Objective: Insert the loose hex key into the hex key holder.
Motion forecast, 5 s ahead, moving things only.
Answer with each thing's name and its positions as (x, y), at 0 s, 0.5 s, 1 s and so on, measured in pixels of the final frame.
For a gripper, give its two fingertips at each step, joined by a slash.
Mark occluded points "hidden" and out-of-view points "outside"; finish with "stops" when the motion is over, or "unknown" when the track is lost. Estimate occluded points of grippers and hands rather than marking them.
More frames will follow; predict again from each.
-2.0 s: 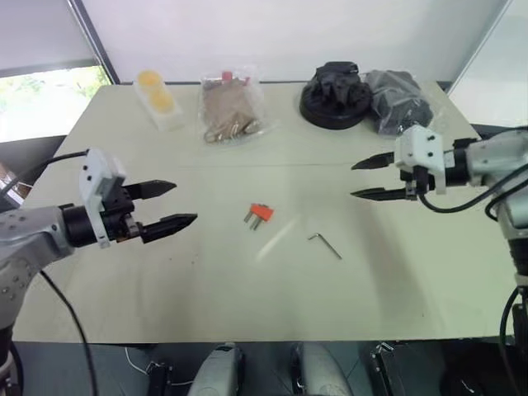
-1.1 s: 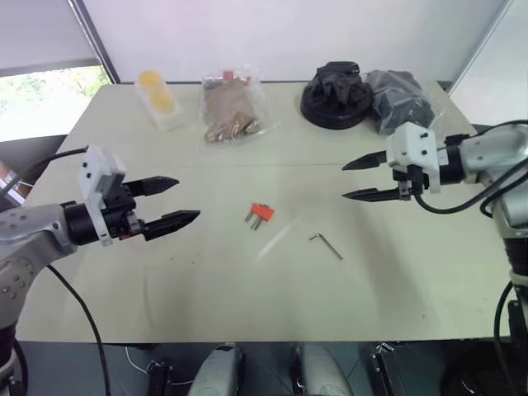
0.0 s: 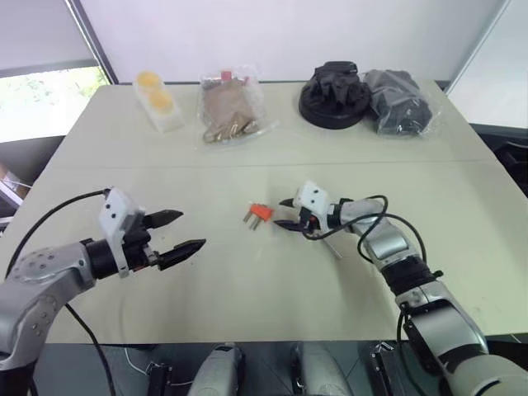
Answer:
orange hex key holder with keys: (260, 215) (260, 215) (258, 215) (257, 214) (259, 196) (262, 163) (253, 157) (248, 163) stops
left gripper: (183, 213)/(206, 240) (183, 213)/(206, 240) (183, 216)/(206, 243) (183, 216)/(207, 243) (182, 200)/(206, 227) (194, 165)/(216, 190) (220, 148)/(239, 172) (238, 146)/(256, 170) (252, 156)/(261, 164) stops
right gripper: (279, 203)/(272, 222) (273, 207)/(266, 226) (269, 208)/(261, 227) (265, 207)/(257, 223) (268, 188)/(263, 201) (271, 152)/(269, 168) (262, 142)/(264, 162) (255, 147)/(260, 168) (255, 148)/(260, 170) (256, 149)/(259, 171) (262, 143)/(268, 187)

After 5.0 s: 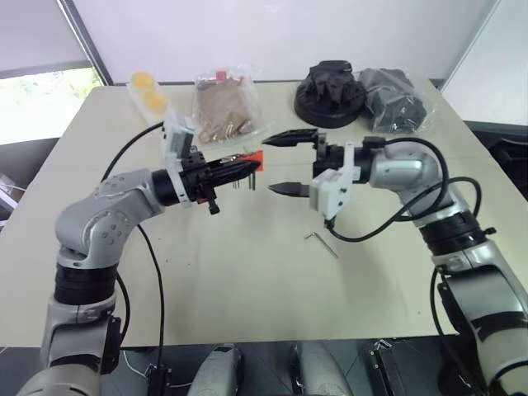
orange hex key holder with keys: (247, 166) (232, 177) (231, 181) (229, 180) (229, 172) (229, 156) (229, 152) stops
silver L-shaped hex key: (327, 244) (327, 244) (327, 244) (321, 239) (295, 119) (266, 87) (243, 96) (237, 99) (236, 104) (233, 109) (232, 110)
left gripper: (253, 159)/(261, 163) (239, 172)/(246, 176) (238, 176)/(245, 181) (237, 175)/(243, 180) (236, 165)/(243, 170) (237, 150)/(243, 154) (236, 145)/(243, 148) stops
right gripper: (262, 143)/(268, 187) (324, 213)/(317, 246) (327, 225)/(313, 254) (316, 229)/(311, 233) (296, 103)/(291, 107) (267, 66)/(262, 70) (243, 75)/(237, 78) (234, 78)/(229, 82) (232, 83)/(227, 87) (230, 87)/(225, 92) (228, 88)/(223, 92)

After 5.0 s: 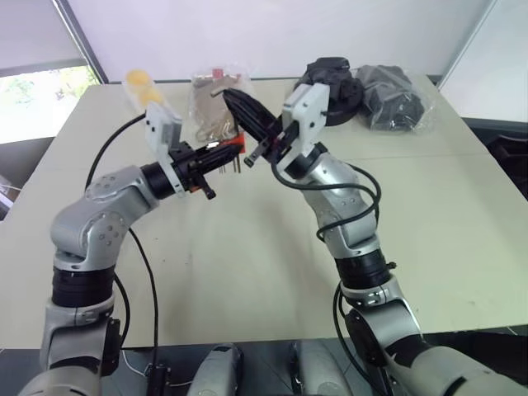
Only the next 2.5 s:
orange hex key holder with keys: (230, 149) (229, 148) (229, 148) (251, 173) (279, 205) (297, 222)
silver L-shaped hex key: (232, 110) (233, 108) (238, 138) (260, 167) (287, 204) (300, 222)
left gripper: (236, 143)/(243, 146) (236, 141)/(243, 144) (236, 141)/(243, 144) (257, 167)/(263, 170) (284, 200)/(290, 203) (260, 204)/(280, 210)
right gripper: (228, 88)/(223, 92) (231, 87)/(226, 91) (248, 87)/(217, 116) (294, 119)/(267, 145) (341, 142)/(313, 165) (343, 143)/(315, 166)

